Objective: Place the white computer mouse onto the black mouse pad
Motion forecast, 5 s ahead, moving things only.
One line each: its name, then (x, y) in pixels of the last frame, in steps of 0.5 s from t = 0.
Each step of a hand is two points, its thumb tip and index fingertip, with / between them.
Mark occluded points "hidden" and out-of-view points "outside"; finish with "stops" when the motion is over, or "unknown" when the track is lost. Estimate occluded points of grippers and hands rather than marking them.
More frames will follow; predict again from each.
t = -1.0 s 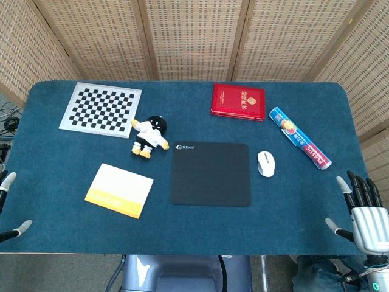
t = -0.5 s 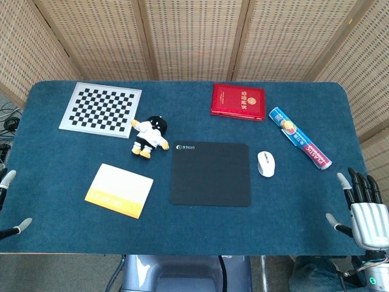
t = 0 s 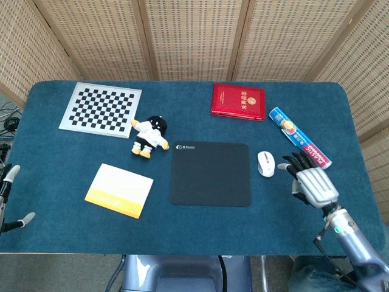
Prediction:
white computer mouse: (266, 164) (266, 164) (266, 164) (267, 164) (268, 166) (271, 167) (277, 173) (281, 179) stops
right robot hand: (294, 192)/(278, 166) (271, 173)/(260, 153) (268, 173)/(258, 155) (268, 173)/(259, 156) (272, 173)/(262, 155) (273, 173)/(263, 154) (281, 175)/(273, 157) (290, 179)/(281, 157) (283, 191)/(277, 155) (280, 190)/(275, 161) (280, 188)/(278, 165)

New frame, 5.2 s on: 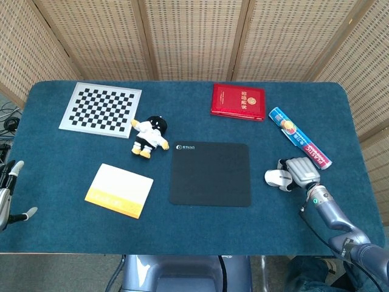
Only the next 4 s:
white computer mouse: (278, 178) (248, 179) (225, 182) (217, 179) (210, 179) (209, 175) stops
left robot hand: (36, 208)/(22, 162) (36, 206)/(22, 160) (35, 204)/(21, 159) (34, 202)/(19, 157) (33, 200)/(18, 157) (32, 200)/(17, 156) (34, 200)/(18, 155) (41, 203)/(28, 157) (46, 211)/(37, 164)
right robot hand: (280, 187)/(278, 167) (254, 187)/(242, 168) (234, 185)/(211, 174) (225, 180)/(201, 175) (218, 181)/(194, 177) (211, 173)/(189, 168) (215, 152)/(192, 143) (276, 148)/(264, 131) (318, 190)/(324, 151)

